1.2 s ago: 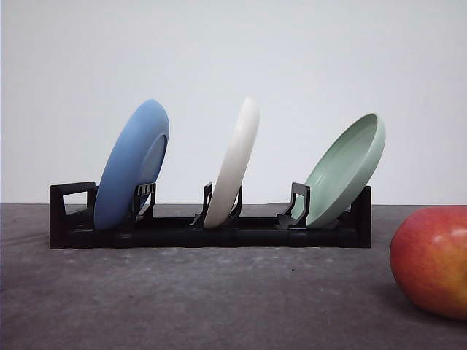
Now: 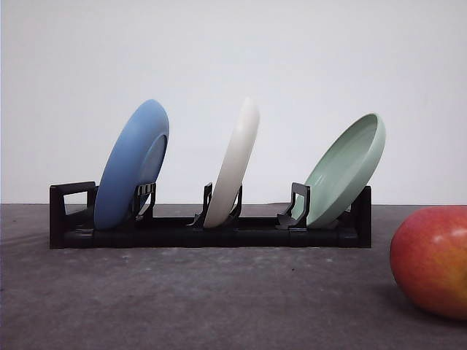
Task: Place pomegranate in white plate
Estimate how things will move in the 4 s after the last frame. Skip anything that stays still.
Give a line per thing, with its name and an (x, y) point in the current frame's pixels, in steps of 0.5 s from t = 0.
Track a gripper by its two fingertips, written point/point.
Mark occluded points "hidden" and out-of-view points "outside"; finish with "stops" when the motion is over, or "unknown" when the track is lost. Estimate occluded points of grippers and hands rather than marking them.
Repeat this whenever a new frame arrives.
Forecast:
white plate: (233, 163) (233, 163) (233, 163) (233, 163) (232, 163) (244, 108) (227, 54) (117, 41) (108, 186)
robot's left gripper: outside outside (168, 72)/(201, 29) (249, 114)/(288, 91) (271, 132)/(272, 131) (272, 129)/(272, 129) outside outside (152, 181)/(152, 181)

